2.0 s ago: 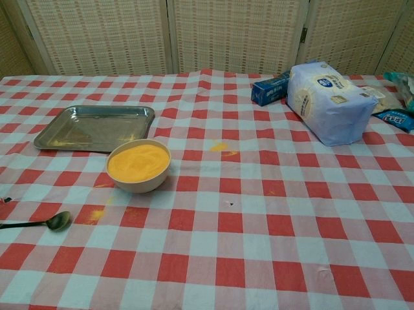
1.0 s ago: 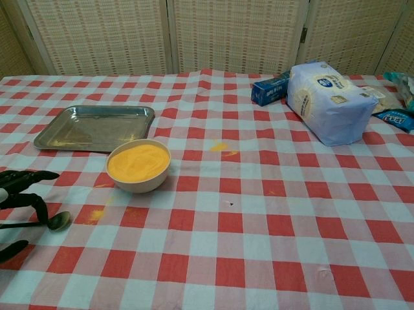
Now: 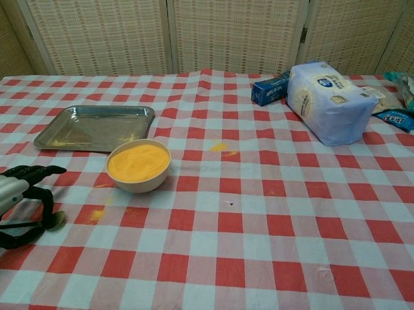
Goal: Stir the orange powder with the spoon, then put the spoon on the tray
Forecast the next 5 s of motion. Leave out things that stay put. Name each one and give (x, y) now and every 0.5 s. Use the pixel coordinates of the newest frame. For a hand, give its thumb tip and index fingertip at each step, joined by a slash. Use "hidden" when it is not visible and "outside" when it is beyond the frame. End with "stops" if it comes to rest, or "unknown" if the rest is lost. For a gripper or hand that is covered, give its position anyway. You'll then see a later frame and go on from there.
metal spoon: (32, 223) (28, 222) (28, 221) (23, 220) (13, 210) (30, 183) (89, 158) (126, 153) (137, 156) stops
five-fingered robot hand: (43, 229)/(46, 225) (43, 226)/(43, 223) (41, 224)/(49, 219) (41, 223)/(43, 217) (32, 214)/(29, 207) (44, 189)/(43, 181) (102, 167)/(103, 158) (139, 162)/(141, 154) (149, 162)/(165, 148) (124, 148)/(141, 133) (99, 146)/(113, 135)

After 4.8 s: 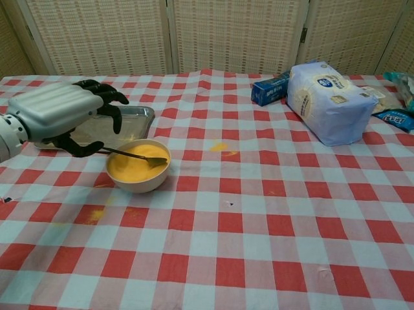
metal spoon: (136, 156) (136, 156) (136, 156) (135, 157) (134, 157) (134, 158) (133, 158) (129, 162) (125, 160) (113, 143) (112, 152)
five-fingered robot hand: (102, 144)/(117, 132) (95, 149)/(107, 140) (91, 152)/(100, 145) (94, 151)/(100, 147) (96, 151)/(101, 148) (98, 150)/(102, 149) (100, 152)/(103, 149) (98, 152)/(100, 150) (94, 150)/(96, 149) (82, 128)/(84, 125) (80, 134)/(82, 131)

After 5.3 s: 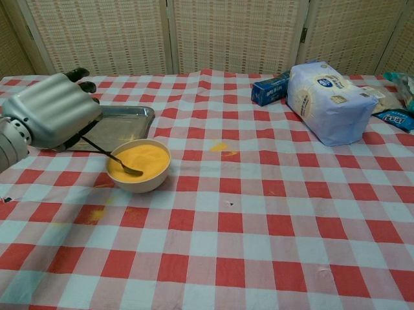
metal spoon: (112, 157) (123, 148) (127, 132) (112, 146) (116, 156) (125, 149) (127, 140) (126, 139) (125, 150) (116, 146) (119, 138)
five-fingered robot hand: (78, 137)/(82, 134) (96, 126)/(100, 122) (97, 115)/(100, 111) (82, 127)/(85, 123) (85, 137)/(88, 134) (96, 130)/(100, 126) (96, 123)/(99, 119) (94, 123)/(98, 119) (92, 135)/(95, 130) (86, 128)/(90, 124) (89, 122)/(93, 118)

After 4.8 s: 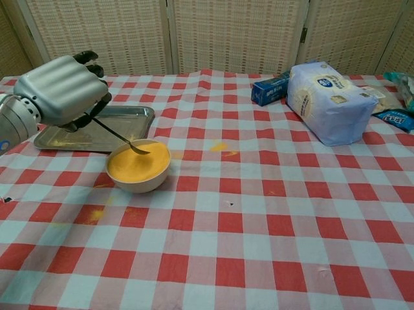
metal spoon: (118, 136) (121, 141) (110, 152) (103, 157) (106, 157) (114, 150) (117, 143) (107, 145) (103, 148) (109, 135) (102, 117)
five-fingered robot hand: (89, 119)/(92, 115) (90, 127)/(94, 123) (79, 135)/(83, 131) (72, 140)/(75, 136) (75, 142)/(79, 138) (86, 133)/(89, 129) (87, 126)/(91, 122) (76, 125)/(80, 121) (69, 130)/(73, 127) (76, 121)/(80, 118) (69, 106)/(75, 104)

